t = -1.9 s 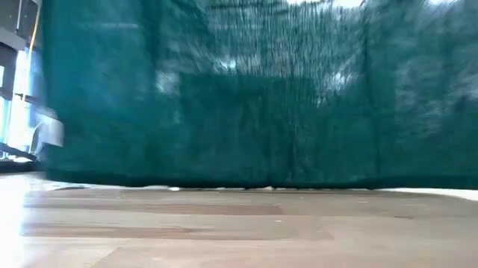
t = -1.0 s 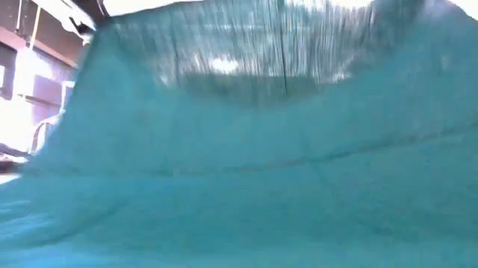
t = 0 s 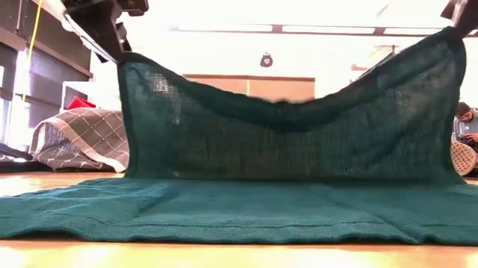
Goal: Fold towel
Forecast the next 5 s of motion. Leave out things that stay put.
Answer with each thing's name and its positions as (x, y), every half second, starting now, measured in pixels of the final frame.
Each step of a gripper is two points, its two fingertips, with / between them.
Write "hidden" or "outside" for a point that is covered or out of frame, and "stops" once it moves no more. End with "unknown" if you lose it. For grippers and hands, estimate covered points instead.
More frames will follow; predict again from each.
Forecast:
dark green towel: (276, 170) (258, 175) (247, 190) (249, 200) (250, 206) (250, 206) (252, 206) (256, 207) (264, 206) (275, 195) (256, 182)
left gripper: (119, 64)/(125, 61) (50, 85)/(58, 82) (11, 110)/(24, 107) (5, 109)/(34, 122) (18, 117)/(51, 133) (32, 131)/(59, 137) (14, 137)/(47, 142) (10, 147)/(44, 148) (57, 169)/(77, 169) (114, 181)/(122, 179) (129, 181)/(137, 178)
right gripper: (450, 38)/(456, 42) outside outside outside outside outside outside outside outside (298, 64)/(309, 61) (222, 73)/(234, 72)

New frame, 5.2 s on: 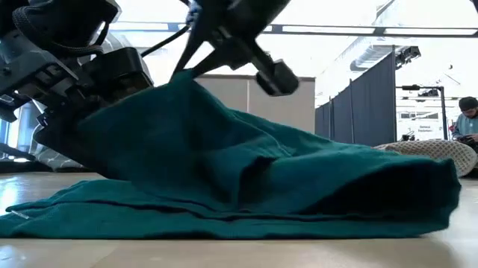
dark green towel: (240, 179) (245, 186) (249, 194) (250, 196) (250, 196) (244, 202) (239, 200) (238, 202) (239, 205) (239, 205) (244, 206)
left gripper: (128, 182)/(137, 179) (119, 178)/(127, 175) (109, 174)/(116, 171) (86, 182)/(96, 179) (87, 187)/(99, 184) (86, 189)/(102, 185) (86, 189)/(102, 185) (85, 189)/(101, 185) (41, 187)/(58, 183) (90, 124)/(102, 120) (152, 129)/(159, 125)
right gripper: (171, 78)/(184, 79) (188, 61)/(211, 76) (205, 43)/(237, 73) (235, 122)/(258, 137) (241, 154)/(252, 158) (216, 167)/(242, 172) (148, 82)/(161, 89) (96, 26)/(139, 96) (215, 49)/(246, 121) (304, 121)/(312, 124) (311, 145)/(321, 148)

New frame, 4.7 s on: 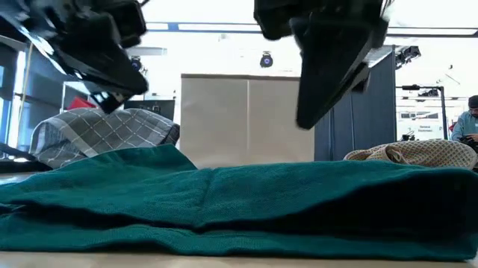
dark green towel: (239, 205) (247, 207) (266, 207) (276, 208) (276, 208) (353, 208) (426, 200) (458, 184) (468, 180) stops
left gripper: (140, 93)/(146, 89) (160, 153)/(168, 149) (170, 146)/(179, 143) (118, 118)/(126, 115) (53, 122)/(61, 119) (46, 131)/(53, 128) (41, 138)/(48, 136) (42, 139)/(49, 136) (48, 139)/(55, 137) (54, 140)/(62, 137) (67, 124)/(74, 121)
right gripper: (300, 125)/(308, 129) (319, 158)/(330, 161) (332, 149)/(340, 151) (317, 137)/(323, 141) (264, 120)/(270, 126) (377, 155)/(385, 159) (467, 182)/(477, 186) outside outside outside outside

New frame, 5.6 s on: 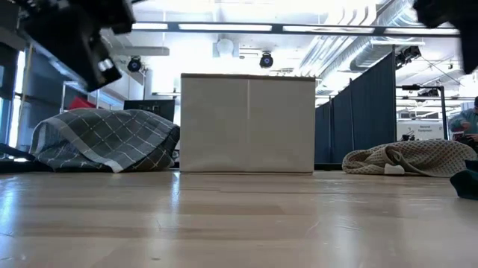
beige waffle towel: (412, 159) (412, 159) (412, 159) (412, 156) (413, 140) (401, 115) (306, 94) (307, 138) (318, 167) (314, 174) (314, 174)
beige fabric box: (247, 124) (244, 124) (230, 124) (225, 124) stops
left gripper: (89, 91)/(95, 87) (121, 90)/(128, 86) (124, 91)/(131, 87) (123, 91)/(130, 87) (122, 89)/(129, 85) (130, 88)/(136, 84) (142, 88)/(148, 84) (136, 90)/(142, 86) (132, 92)/(138, 88) (131, 93)/(137, 90) (134, 95)/(140, 92)
right gripper: (465, 72)/(471, 72) (414, 100)/(420, 100) (394, 129)/(400, 129) (391, 155)/(397, 154) (397, 108)/(403, 107) (400, 79)/(406, 79) outside outside (369, 121)/(377, 120) (373, 113)/(387, 112) (385, 136)/(412, 136)

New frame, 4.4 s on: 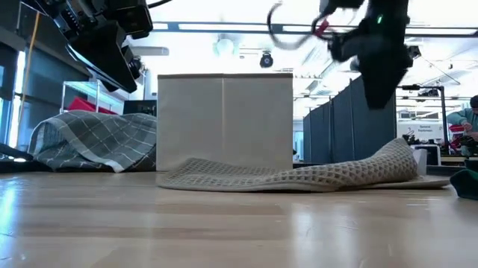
beige waffle towel: (314, 174) (314, 174) (317, 170) (321, 164) (311, 161) (303, 166) (306, 176) (307, 162) (304, 139) (290, 156) (289, 156)
left gripper: (131, 93)/(137, 89) (133, 95)/(139, 91) (128, 99)/(134, 95) (120, 103)/(126, 100) (117, 105)/(123, 101) (118, 104)/(124, 100) (121, 103)/(127, 100) (127, 107)/(133, 103) (143, 121)/(149, 117) (195, 156)/(201, 152) (221, 167)/(228, 158)
right gripper: (370, 108)/(382, 107) (382, 131)/(407, 131) (370, 127)/(389, 126) (351, 115)/(361, 114) (329, 121)/(336, 121) (335, 123)/(341, 123) (356, 126)/(367, 127) (319, 118)/(335, 120) (277, 67)/(287, 68) (305, 123)/(314, 120) (297, 127)/(304, 125)

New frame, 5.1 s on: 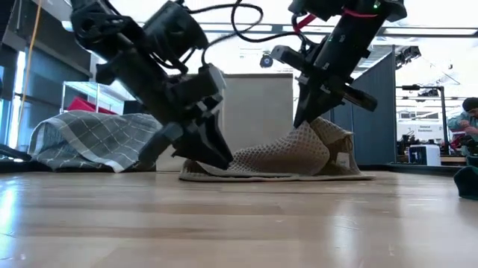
beige waffle towel: (288, 156) (288, 156) (287, 156) (276, 156) (255, 138) (229, 135) (205, 180) (204, 181) (204, 182) (207, 176) (214, 148)
left gripper: (225, 170)/(232, 160) (234, 176)/(243, 165) (230, 176)/(236, 168) (218, 155)/(224, 150) (173, 95)/(179, 91) (108, 72)/(115, 68) (89, 139)/(95, 137) (90, 143)/(96, 140) (91, 146)/(97, 144) (92, 142)/(98, 140) (101, 123)/(107, 121)
right gripper: (295, 127)/(302, 125) (295, 124)/(302, 123) (294, 124)/(301, 122) (299, 125)/(307, 124) (306, 91)/(315, 92) (314, 65)/(323, 69) (325, 123)/(330, 128) (314, 143)/(320, 148) (303, 164)/(309, 168) (292, 140)/(298, 143) (288, 67)/(294, 68)

